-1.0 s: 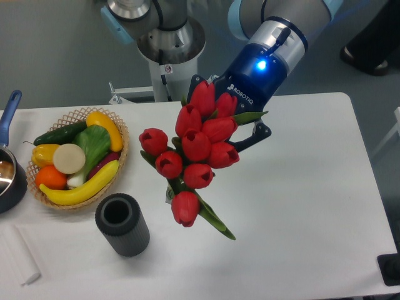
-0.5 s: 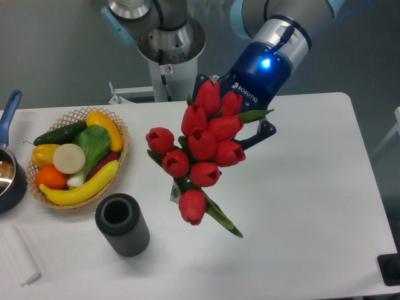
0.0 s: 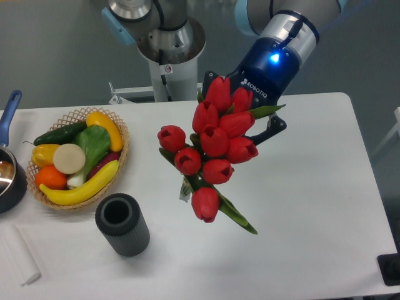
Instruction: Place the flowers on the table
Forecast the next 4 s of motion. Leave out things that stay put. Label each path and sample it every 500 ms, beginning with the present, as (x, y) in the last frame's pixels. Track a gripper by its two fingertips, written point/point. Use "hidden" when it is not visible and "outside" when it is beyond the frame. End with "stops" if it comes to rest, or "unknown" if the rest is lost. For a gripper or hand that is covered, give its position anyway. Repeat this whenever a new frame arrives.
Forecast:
red tulip bouquet: (212, 149) (229, 166) (235, 190) (234, 200) (229, 199) (223, 199) (216, 190) (214, 187) (214, 187)
gripper: (218, 162)/(197, 147) (239, 175)/(217, 163) (260, 195)/(238, 188) (255, 198)/(239, 190) (255, 189)/(241, 181) (239, 193)/(229, 183) (232, 201)/(222, 190) (247, 205)/(221, 181) (275, 177)/(249, 148)

